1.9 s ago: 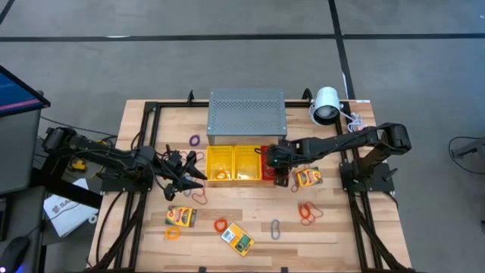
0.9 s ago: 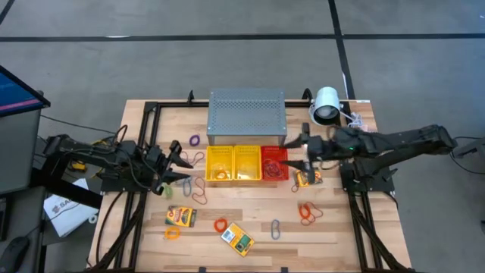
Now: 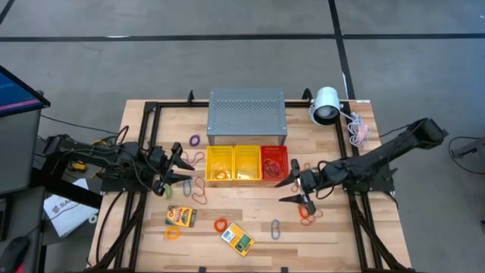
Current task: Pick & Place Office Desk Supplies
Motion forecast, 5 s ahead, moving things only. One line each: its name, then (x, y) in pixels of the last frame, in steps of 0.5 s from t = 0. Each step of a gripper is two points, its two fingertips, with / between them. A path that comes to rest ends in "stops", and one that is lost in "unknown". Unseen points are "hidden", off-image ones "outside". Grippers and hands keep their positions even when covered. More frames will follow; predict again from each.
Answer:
robot's left gripper: (195, 169)/(192, 177) (195, 170)/(192, 177) (195, 169)/(192, 177) (195, 169)/(192, 177) (194, 169)/(191, 176) (193, 168)/(190, 175) (196, 170)/(193, 177) (199, 177)/(195, 184) (195, 179)/(191, 187) (193, 186)/(187, 193) (192, 189)/(186, 196)
robot's right gripper: (278, 200)/(275, 187) (276, 196)/(273, 184) (276, 196)/(273, 184) (276, 195)/(273, 183) (275, 192)/(272, 180) (275, 192)/(272, 180) (274, 188)/(271, 176) (270, 171)/(269, 159) (273, 172)/(270, 159) (251, 184)/(247, 173) (238, 190)/(234, 178)

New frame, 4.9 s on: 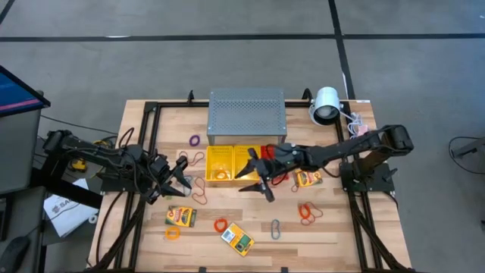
robot's left gripper: (192, 189)/(186, 196) (196, 189)/(191, 196) (203, 190)/(199, 197) (201, 193)/(198, 199) (202, 170)/(202, 176) (183, 125)/(187, 131) (194, 130)/(197, 135) (194, 139)/(196, 144) (190, 141)/(192, 147) (189, 147)/(191, 151) (183, 126)/(188, 128)
robot's right gripper: (238, 190)/(234, 178) (241, 192)/(237, 180) (246, 200)/(242, 188) (250, 209)/(247, 198) (250, 208)/(246, 197) (255, 209)/(251, 198) stops

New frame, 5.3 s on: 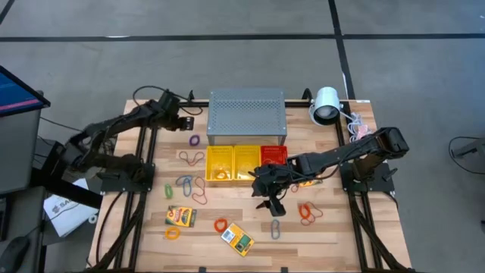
robot's left gripper: (183, 127)/(187, 127) (186, 134)/(190, 134) (188, 138)/(192, 139) (186, 141)/(190, 142) (188, 141)/(189, 141) (191, 138)/(194, 140) (186, 137)/(193, 140) (186, 140)/(194, 143) (186, 142)/(192, 145) (187, 144)/(188, 144) (186, 134)/(186, 134)

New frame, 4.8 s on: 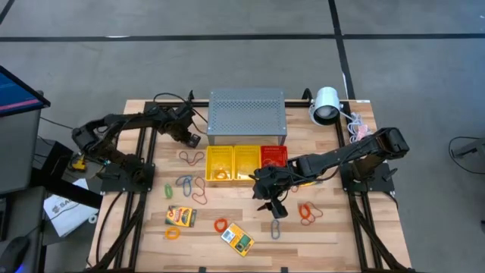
purple hair tie: (194, 140) (186, 130) (189, 130) (198, 135) (209, 136) (214, 136) (217, 138) (218, 138) (218, 138) (217, 140) (218, 144)
robot's left gripper: (187, 140)/(188, 140) (181, 128)/(181, 128) (188, 127)/(188, 127) (199, 132)/(200, 132) (207, 131)/(208, 131) (214, 132)/(214, 132) (217, 133)/(217, 133) (217, 133)/(217, 134) (218, 135)/(218, 135) (217, 140)/(217, 142) (207, 139)/(206, 146)
robot's right gripper: (258, 210)/(253, 199) (256, 205)/(252, 194) (239, 192)/(236, 181) (222, 171)/(222, 160) (216, 158)/(217, 147) (217, 143)/(218, 133) (216, 143)/(218, 133) (217, 141)/(218, 136) stops

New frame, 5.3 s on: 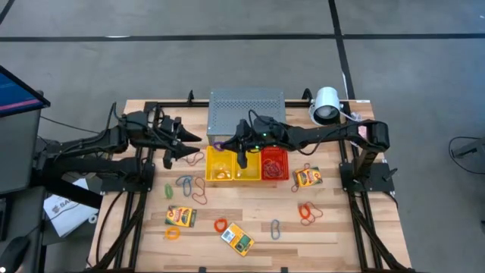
purple hair tie: (219, 146) (219, 155) (218, 164) (218, 171) (218, 175) stops
robot's left gripper: (202, 140)/(201, 149) (202, 144)/(200, 153) (202, 145)/(200, 154) (202, 146)/(200, 155) (201, 148)/(199, 157) (198, 155)/(196, 164) (196, 159)/(195, 167) (185, 147)/(189, 153) (183, 143)/(188, 147) (177, 149)/(182, 153) (176, 146)/(181, 149)
robot's right gripper: (221, 145)/(221, 145) (219, 160)/(219, 160) (218, 166)/(218, 166) (220, 175)/(220, 169) (215, 177)/(213, 165) (228, 174)/(225, 161) (244, 180)/(242, 165) (249, 184)/(247, 169) (249, 187)/(248, 171) stops

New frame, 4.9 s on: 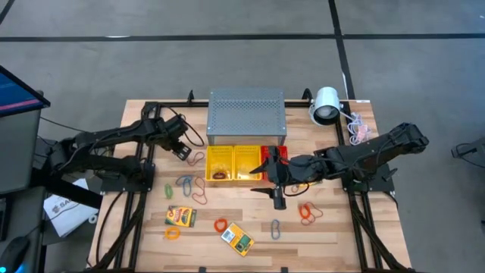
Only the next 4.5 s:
robot's left gripper: (176, 146)/(181, 149) (176, 150)/(181, 153) (176, 152)/(181, 156) (176, 152)/(181, 155) (176, 153)/(181, 156) (178, 156)/(180, 157) (178, 158)/(178, 158) (182, 151)/(182, 151) (185, 144)/(185, 144) (187, 146)/(187, 146)
robot's right gripper: (251, 189)/(250, 174) (251, 189)/(250, 174) (252, 189)/(251, 174) (252, 189)/(251, 174) (252, 189)/(251, 174) (251, 189)/(250, 174) (251, 189)/(250, 174) (251, 189)/(250, 174) (250, 184)/(250, 169) (251, 172)/(251, 157)

